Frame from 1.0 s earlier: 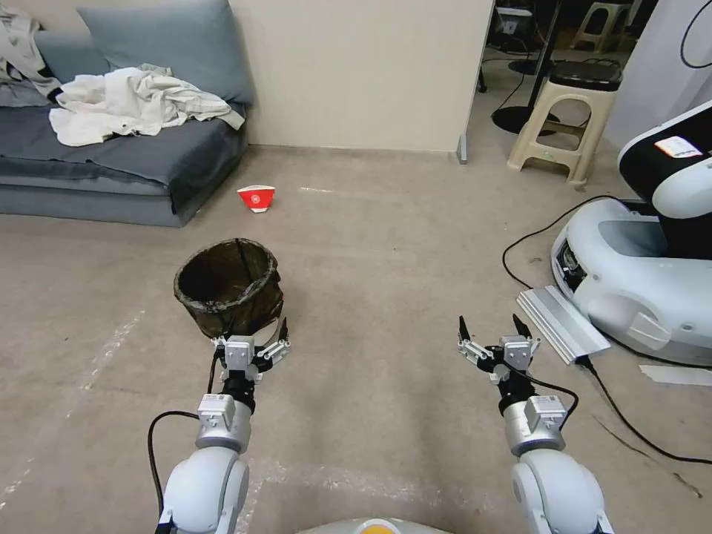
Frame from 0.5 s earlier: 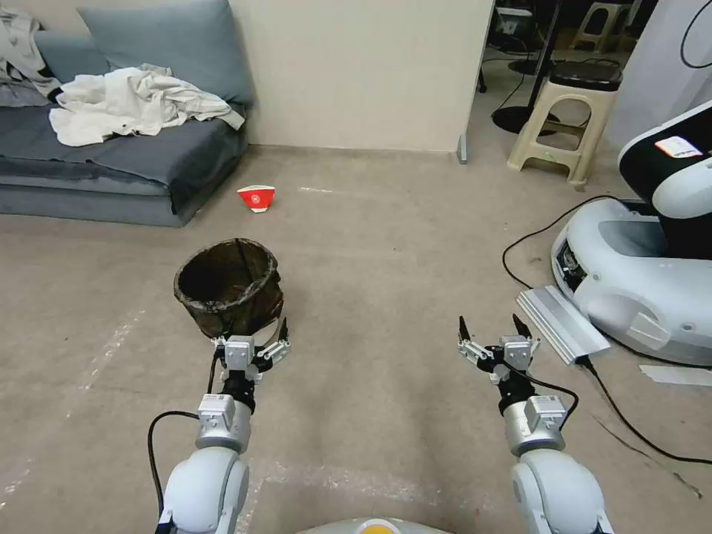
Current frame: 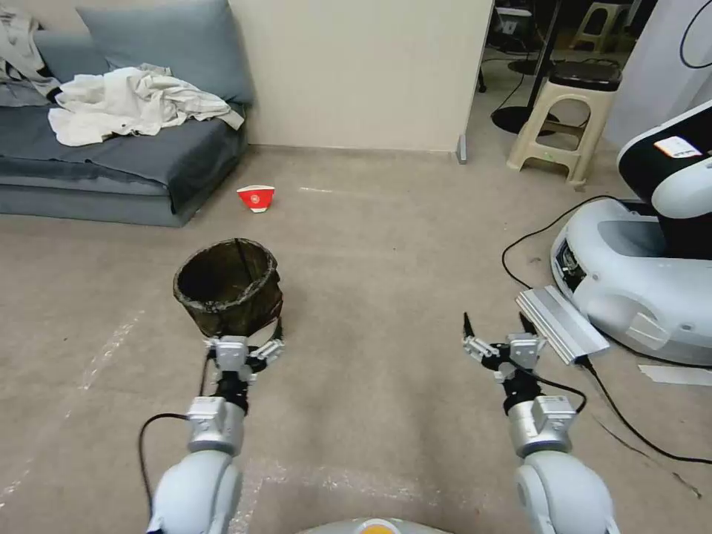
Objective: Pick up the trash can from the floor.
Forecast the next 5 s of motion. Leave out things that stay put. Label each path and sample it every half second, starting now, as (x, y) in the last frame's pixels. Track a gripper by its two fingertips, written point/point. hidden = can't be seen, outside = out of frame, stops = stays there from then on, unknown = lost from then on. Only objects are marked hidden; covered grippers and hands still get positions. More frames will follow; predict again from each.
trash can with black liner: (231, 295) (231, 295) (235, 294) (257, 287) (285, 282) (283, 297) (277, 328) (271, 350) stops
robot's left gripper: (229, 315)/(281, 316) (156, 304)/(224, 300) (158, 308)/(225, 305) (161, 308)/(227, 305) (160, 307)/(226, 304) (159, 307)/(225, 304) (159, 309)/(225, 304) (158, 305)/(220, 301) (171, 299)/(222, 300) (197, 307)/(241, 308) (212, 327)/(254, 327)
robot's right gripper: (520, 309)/(466, 309) (568, 303)/(502, 294) (562, 301)/(497, 295) (564, 302)/(499, 295) (562, 301)/(498, 294) (560, 302)/(496, 295) (559, 303)/(496, 296) (558, 302)/(494, 296) (557, 307)/(497, 301) (548, 313)/(491, 305) (549, 316)/(493, 308)

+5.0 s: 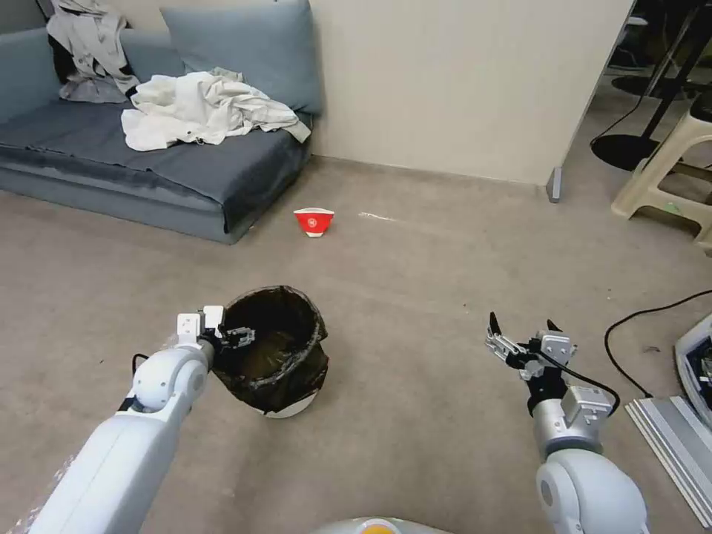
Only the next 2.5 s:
trash can with black liner: (269, 350) (270, 350) (279, 344) (292, 328) (298, 314) (303, 323)
robot's left gripper: (212, 327)/(254, 327) (217, 327)/(252, 326) (233, 323)/(244, 322) (248, 304)/(249, 304) (248, 288)/(249, 288) (247, 296)/(249, 295)

